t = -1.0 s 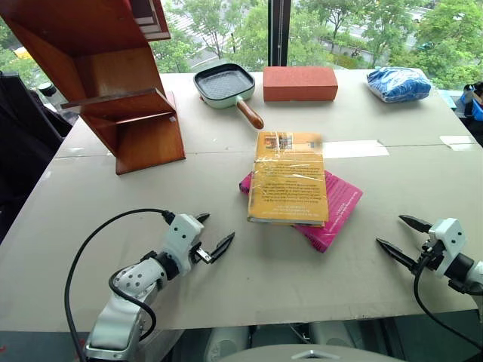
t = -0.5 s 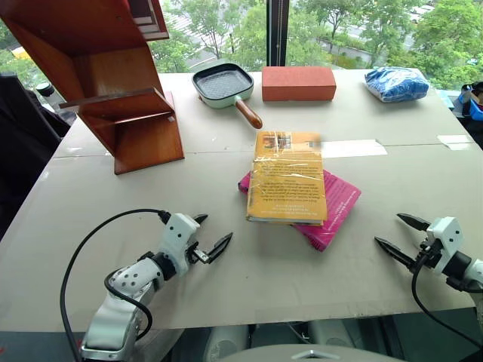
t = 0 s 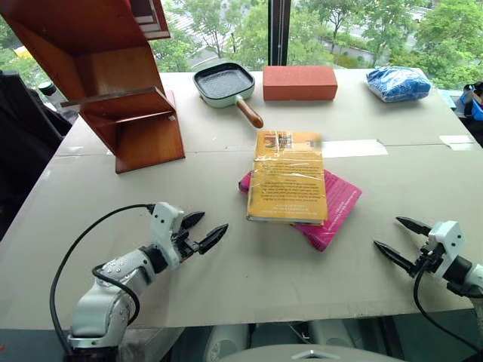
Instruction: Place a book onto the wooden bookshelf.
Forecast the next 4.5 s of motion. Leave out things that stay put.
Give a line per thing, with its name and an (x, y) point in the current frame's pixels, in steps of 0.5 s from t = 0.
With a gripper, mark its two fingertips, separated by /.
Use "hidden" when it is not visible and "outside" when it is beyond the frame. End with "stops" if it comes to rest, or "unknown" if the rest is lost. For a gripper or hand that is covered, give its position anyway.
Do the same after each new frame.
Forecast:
yellow book: (289, 174) (289, 174) (289, 174) (290, 172) (300, 87) (223, 27) (144, 44) (116, 69) (117, 72) (118, 74)
left gripper: (205, 212)/(229, 224) (237, 201)/(248, 197) (259, 206)/(265, 190) (266, 204)/(270, 194) (268, 145)/(273, 138) (194, 39)/(200, 42) (129, 45)/(134, 51) (110, 67)/(113, 74) (138, 69)/(155, 91) (182, 72)/(217, 109)
right gripper: (395, 217)/(374, 241) (390, 206)/(372, 237) (390, 200)/(372, 235) (391, 197)/(372, 232) (393, 171)/(372, 204) (377, 128)/(362, 161) (363, 118)/(349, 149) (359, 114)/(339, 144) (360, 130)/(339, 157) (361, 152)/(342, 178)

